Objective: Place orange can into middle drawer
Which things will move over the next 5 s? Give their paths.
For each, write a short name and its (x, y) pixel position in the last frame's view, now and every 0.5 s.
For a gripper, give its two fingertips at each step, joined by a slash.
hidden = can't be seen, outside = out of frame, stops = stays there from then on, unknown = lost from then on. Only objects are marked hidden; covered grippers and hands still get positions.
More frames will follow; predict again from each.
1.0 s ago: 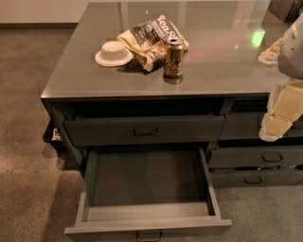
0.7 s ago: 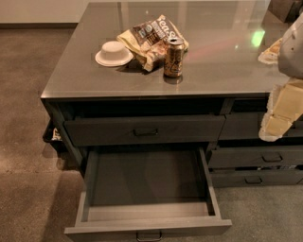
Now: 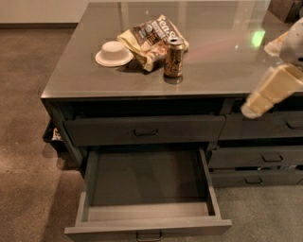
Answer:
orange can: (174, 58) (174, 58) (174, 58) (174, 58) (174, 58) (174, 58) (174, 58) (171, 57) (163, 57) (168, 55) (173, 53)
robot gripper: (247, 112)/(267, 49) (214, 82)/(228, 56) (203, 69)/(216, 56) (199, 67)/(213, 54) (188, 66)/(201, 53) (172, 61)/(184, 47) (156, 57)/(167, 42) (148, 56)/(156, 40) (145, 53)/(155, 38) (150, 50)/(161, 36) (156, 47)/(167, 34)

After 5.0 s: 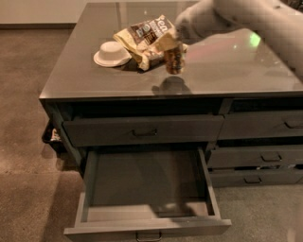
orange can: (173, 53) (191, 61) (205, 82) (212, 104) (203, 122) (192, 137) (176, 158) (161, 174) (149, 179) (143, 184) (139, 187)
robot gripper: (156, 47)/(167, 34) (174, 52)/(187, 38) (192, 75)/(201, 59) (202, 99)/(207, 83) (194, 118)/(197, 101) (183, 133)/(188, 117) (167, 155)/(172, 139) (152, 170)/(158, 155) (140, 175)/(147, 162) (134, 181)/(141, 169) (131, 184)/(138, 172)

